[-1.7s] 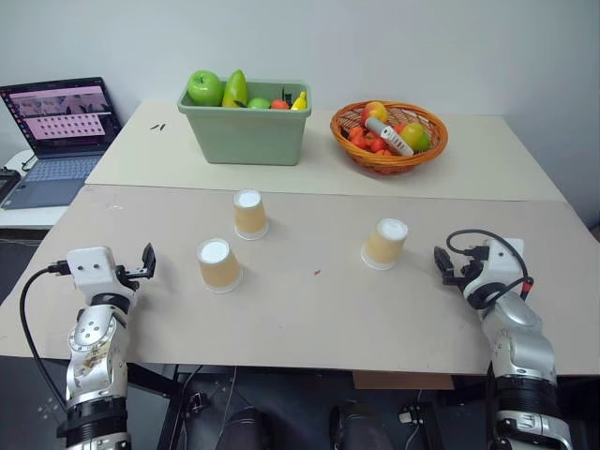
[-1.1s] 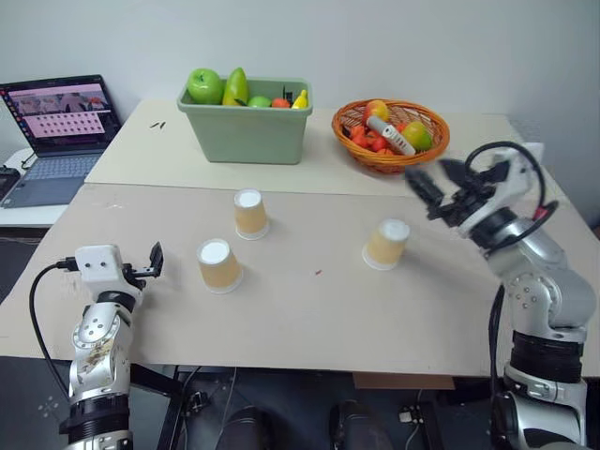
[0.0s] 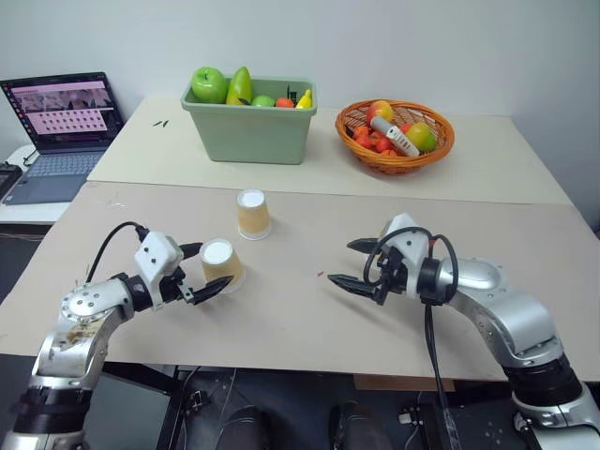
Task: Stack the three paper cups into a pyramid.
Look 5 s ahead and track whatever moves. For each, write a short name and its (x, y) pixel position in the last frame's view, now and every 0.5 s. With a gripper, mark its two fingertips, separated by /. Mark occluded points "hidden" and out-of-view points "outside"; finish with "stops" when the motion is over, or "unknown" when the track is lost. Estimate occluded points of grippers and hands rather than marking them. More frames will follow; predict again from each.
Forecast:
tan paper cup: (222, 265) (223, 265) (234, 265) (281, 263) (310, 262) stops
tan paper cup: (255, 214) (255, 214) (256, 214) (258, 213) (260, 213) (260, 213) (260, 213) (262, 212) (266, 211) (267, 211) (260, 209)
left gripper: (233, 276)/(204, 244) (241, 265)/(220, 239) (255, 259)/(239, 236) (304, 261)/(288, 234) (330, 259)/(310, 228) (307, 240)/(279, 221) (284, 222)/(248, 214) (280, 212)/(244, 206) (286, 203)/(252, 196) (286, 195)/(257, 189) (280, 191)/(250, 185)
right gripper: (327, 277)/(346, 245) (330, 274)/(351, 242) (334, 268)/(357, 236) (343, 247)/(370, 216) (349, 235)/(378, 205) (345, 236)/(373, 206) (341, 236)/(368, 207) (342, 237)/(368, 208) (344, 237)/(371, 209) stops

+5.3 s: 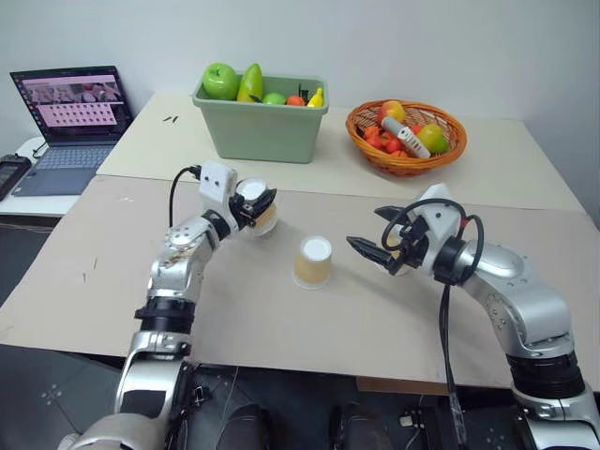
tan paper cup: (256, 208) (257, 272) (277, 266) stops
tan paper cup: (398, 248) (398, 248) (398, 248) (398, 248) (398, 248) (398, 248) (394, 245) (389, 242) (386, 239) (344, 186) (293, 160)
left gripper: (277, 188)/(246, 183) (283, 270)/(272, 245) (302, 268)/(292, 243) (304, 267)/(294, 237) (295, 259)/(284, 221) (276, 260)/(255, 224) (276, 260)/(254, 224) (276, 260)/(254, 224) (277, 261)/(253, 224) (268, 267)/(245, 231) (261, 272)/(238, 237)
right gripper: (346, 237)/(374, 211) (346, 237)/(373, 211) (354, 238)/(383, 212) (355, 239)/(385, 213) (356, 240)/(386, 213) (423, 260)/(456, 236) (404, 249)/(435, 229) (385, 238)/(415, 221) (371, 229)/(397, 215) (332, 179)/(355, 147) (282, 159)/(305, 111)

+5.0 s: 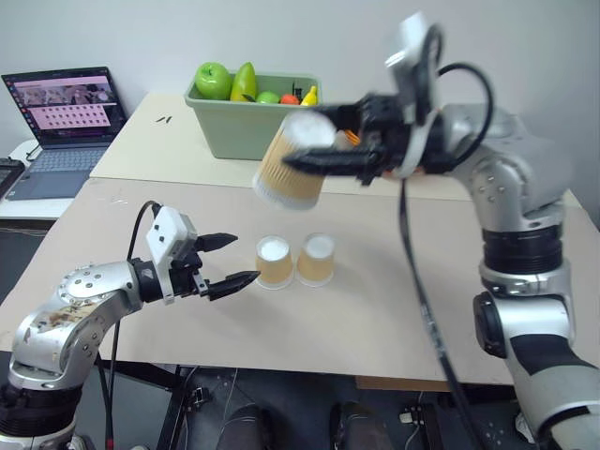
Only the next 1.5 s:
tan paper cup: (293, 160) (294, 185) (295, 211) (295, 231)
right gripper: (282, 159)/(305, 111) (282, 186)/(298, 141) (282, 213)/(292, 172) (288, 217)/(291, 180)

